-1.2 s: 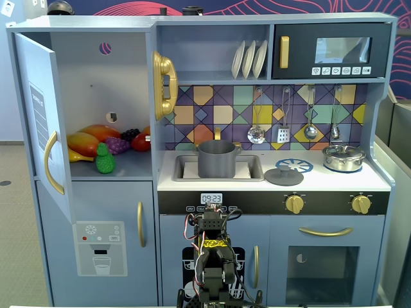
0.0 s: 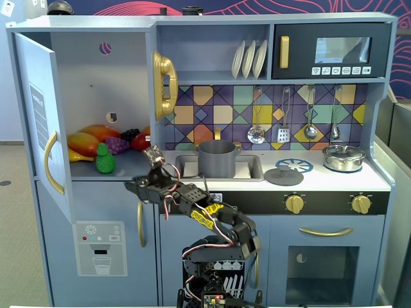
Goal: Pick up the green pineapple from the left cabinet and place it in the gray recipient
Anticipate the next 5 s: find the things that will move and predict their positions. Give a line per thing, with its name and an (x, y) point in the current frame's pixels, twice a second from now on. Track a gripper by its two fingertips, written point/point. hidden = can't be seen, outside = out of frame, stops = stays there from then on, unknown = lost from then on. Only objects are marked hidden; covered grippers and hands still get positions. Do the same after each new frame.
green toy pineapple: (105, 159) (105, 159) (105, 159) (105, 159) (105, 154) (107, 143) (157, 119) (202, 111) hidden hidden hidden
black robot gripper: (125, 185)/(128, 184) (107, 173)/(125, 164) (98, 167)/(121, 158) (95, 165)/(116, 158) (95, 159)/(113, 153) (95, 148)/(114, 142) (147, 128)/(164, 123) (193, 119)/(210, 117) (208, 123)/(226, 123) (211, 129)/(230, 129) (212, 154)/(226, 154)

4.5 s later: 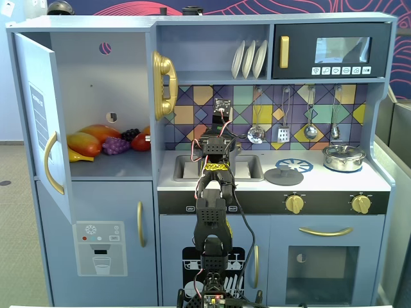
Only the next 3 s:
black robot gripper: (211, 129)/(230, 129) (212, 154)/(226, 154) (213, 180)/(222, 180) (212, 197)/(219, 197) (212, 214)/(216, 214) stops

